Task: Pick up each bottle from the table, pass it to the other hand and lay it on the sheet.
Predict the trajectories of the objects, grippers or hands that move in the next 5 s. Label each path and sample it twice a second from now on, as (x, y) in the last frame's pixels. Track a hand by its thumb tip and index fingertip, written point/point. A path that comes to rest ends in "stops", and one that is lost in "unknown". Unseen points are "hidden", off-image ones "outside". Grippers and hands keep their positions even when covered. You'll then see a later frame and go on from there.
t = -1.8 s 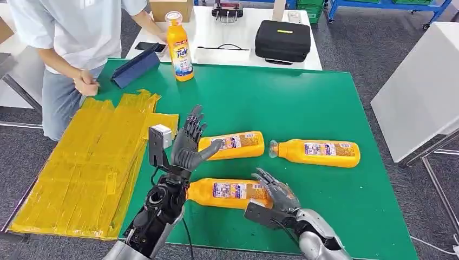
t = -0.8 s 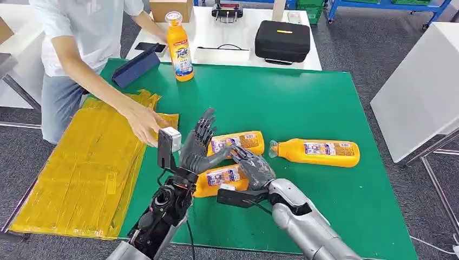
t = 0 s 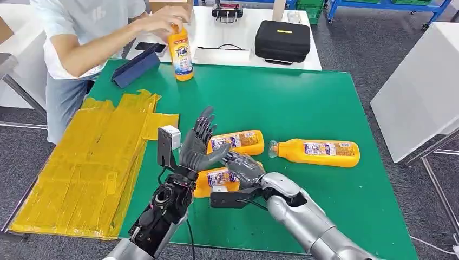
orange detergent bottle: (220, 180) (220, 179) (220, 179) (220, 180) (221, 180) (222, 177) (224, 173) (227, 162) (229, 166) (234, 168) (244, 166)
orange detergent bottle: (179, 48) (84, 126) (103, 156) (78, 96) (79, 70) (110, 41) (143, 24) (174, 46) stops
left robot hand: (229, 145)/(212, 107) (230, 143)/(211, 106) (227, 142)/(209, 106) (225, 141)/(206, 106) (225, 141)/(206, 105) (225, 140)/(206, 105) (225, 140)/(206, 104) (223, 138)/(204, 101) (215, 123)/(192, 89) (187, 107)/(158, 83) (177, 102)/(145, 79)
right robot hand: (219, 190)/(222, 159) (217, 191)/(214, 163) (216, 192)/(212, 164) (217, 194)/(210, 164) (217, 193)/(214, 165) (218, 190)/(215, 163) (219, 186)/(218, 158) (223, 177)/(223, 146) (229, 183)/(223, 150) (236, 186)/(232, 154) (246, 185)/(246, 153)
human hand on the left: (174, 30)/(188, 19) (39, 115)/(26, 126) (68, 141)/(57, 154) (64, 88)/(50, 104) (63, 64)/(52, 78) (90, 34)/(86, 37) (123, 12)/(126, 6) (170, 21)/(179, 12) (172, 24)/(181, 17) stops
human hand on the right: (170, 40)/(167, 52) (181, 34)/(184, 42) (182, 34)/(185, 42) (182, 35)/(186, 43) (183, 36)/(186, 44) (183, 36)/(186, 44) (183, 35)/(186, 43) stops

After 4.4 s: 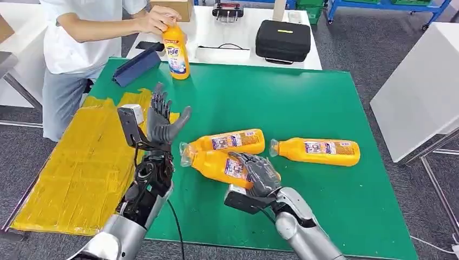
orange detergent bottle: (232, 168) (242, 166) (252, 165) (280, 142) (301, 123) (308, 113) (304, 119) (301, 123) (286, 122) (267, 122) (253, 122)
left robot hand: (189, 108)/(161, 83) (179, 103)/(147, 80) (168, 98)/(134, 76) (173, 98)/(138, 75) (178, 99)/(144, 77) (180, 100)/(147, 77) (188, 103)/(156, 79) (200, 107)/(170, 79) (209, 110)/(181, 79) (219, 116)/(195, 81) (231, 126)/(212, 83)
right robot hand: (235, 186)/(229, 154) (244, 185)/(243, 153) (253, 185)/(257, 152) (271, 162)/(294, 131) (284, 141)/(322, 115) (288, 131)/(330, 109) (284, 132)/(322, 113) (283, 132)/(318, 116) (271, 133)/(302, 113) (257, 137)/(282, 112) (247, 141)/(268, 113)

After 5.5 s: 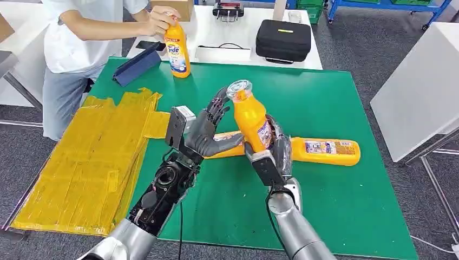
orange detergent bottle: (252, 124) (257, 129) (257, 130) (260, 133) (265, 136) (269, 139) (269, 139) (269, 139) (253, 141) (250, 139) (249, 138)
left robot hand: (242, 136)/(228, 88) (252, 146)/(240, 94) (259, 144)/(242, 99) (263, 147)/(247, 105) (263, 156)/(254, 112) (264, 162)/(260, 117) (264, 162)/(260, 117) (264, 162)/(260, 117) (274, 140)/(255, 97) (268, 136)/(252, 89) (268, 135)/(252, 89)
right robot hand: (246, 143)/(268, 116) (250, 151)/(273, 120) (250, 153)/(273, 122) (251, 153)/(275, 125) (252, 151)/(281, 131) (253, 149)/(285, 135) (253, 149)/(285, 135) (253, 149)/(285, 135) (242, 159)/(272, 137) (239, 157)/(268, 136) (238, 155)/(268, 135)

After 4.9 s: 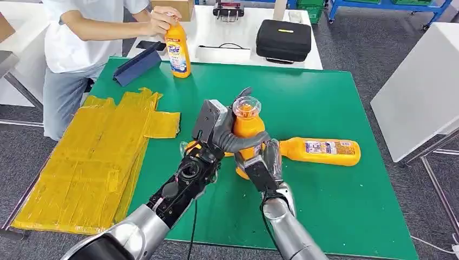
orange detergent bottle: (248, 139) (251, 138) (256, 141) (257, 142) (257, 143) (256, 144) (254, 143) (251, 142) (246, 141) (229, 129) (202, 109)
orange detergent bottle: (226, 144) (226, 144) (226, 144) (226, 144) (226, 144) (226, 144) (226, 144) (226, 144) (226, 144) (223, 137) (216, 119)
left robot hand: (267, 134)/(250, 88) (270, 140)/(257, 93) (275, 142)/(265, 113) (276, 144)/(266, 115) (276, 145)/(267, 117) (275, 144)/(265, 116) (270, 144)/(261, 116) (268, 143)/(259, 115) (262, 139)/(250, 113) (246, 126)/(229, 102) (222, 107)/(199, 82)
right robot hand: (237, 155)/(268, 135) (239, 157)/(268, 134) (239, 161)/(274, 140) (239, 162)/(275, 141) (239, 163)/(275, 141) (239, 163)/(275, 141) (236, 163)/(272, 123) (235, 162)/(270, 119) (231, 167)/(264, 126) (225, 181)/(257, 132) (221, 190)/(250, 139)

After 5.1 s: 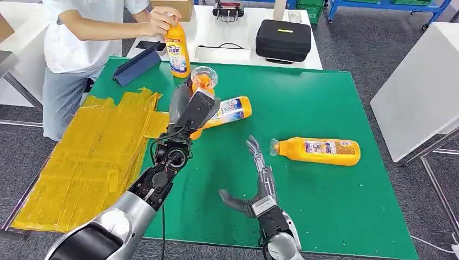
orange detergent bottle: (196, 105) (181, 95) (159, 106) (147, 118) (135, 125) (113, 139) (115, 145) (121, 149) stops
left robot hand: (217, 103)/(192, 78) (203, 101)/(188, 66) (191, 109)/(194, 82) (179, 126)/(184, 105) (171, 135)/(176, 115) (146, 146)/(151, 124) (150, 145)/(150, 122) (173, 132)/(161, 106) (193, 125)/(178, 87) (217, 125)/(201, 85) (235, 127)/(220, 84)
right robot hand: (220, 191)/(249, 141) (220, 188)/(250, 138) (217, 193)/(243, 141) (217, 194)/(243, 141) (217, 192)/(244, 140) (219, 185)/(245, 134) (217, 184)/(244, 134) (217, 188)/(243, 139) (219, 191)/(244, 141) (222, 181)/(251, 133) (229, 173)/(262, 128)
human hand on the left: (174, 23)/(181, 15) (173, 23)/(180, 15) (169, 23)/(176, 16) (169, 23)/(176, 16) (170, 23)/(177, 16) (169, 23)/(176, 16) (169, 23)/(176, 16) (169, 23)/(177, 14) (168, 32)/(176, 16) (172, 73)/(172, 72) (173, 108)/(168, 119)
human hand on the right: (179, 33)/(182, 40) (179, 33)/(182, 40) (181, 33)/(184, 40) (181, 33)/(184, 40) (181, 33)/(184, 40) (181, 33)/(184, 40) (181, 33)/(184, 40) (181, 33)/(184, 40) (180, 34)/(182, 42) (176, 38)/(172, 48) (172, 41)/(165, 53)

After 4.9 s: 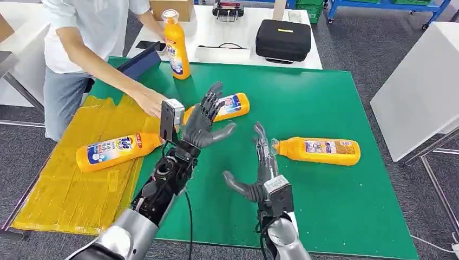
orange detergent bottle: (121, 151) (121, 151) (121, 150) (120, 150) (109, 93) (104, 38) (139, 32) (115, 57) (125, 127) (120, 125) (89, 38)
orange detergent bottle: (213, 111) (219, 129) (225, 147) (232, 164) (232, 165) (232, 165) (232, 165) (232, 165) (234, 166) (240, 167) (242, 167)
left robot hand: (235, 125)/(220, 83) (232, 133)/(217, 89) (229, 142)/(214, 96) (225, 150)/(211, 102) (233, 154)/(222, 104) (241, 158)/(232, 106) (254, 159)/(234, 106) (256, 162)/(234, 107) (233, 146)/(219, 101) (215, 126)/(192, 89) (209, 121)/(184, 87)
right robot hand: (224, 173)/(256, 126) (247, 171)/(284, 132) (269, 170)/(311, 138) (292, 168)/(339, 144) (272, 162)/(301, 129) (253, 157)/(263, 117) (240, 160)/(239, 119) (234, 165)/(229, 119) (231, 173)/(225, 130) (230, 187)/(220, 146) (234, 189)/(223, 149)
human hand on the left: (174, 106)/(169, 116) (168, 113)/(161, 130) (162, 120)/(153, 144) (156, 126)/(146, 158) (117, 63)/(117, 73) (88, 9)/(92, 1) (115, 2)/(123, 0) (86, 24)/(83, 14) (99, 98)/(81, 111) (93, 100)/(75, 113) (54, 17)/(46, 31)

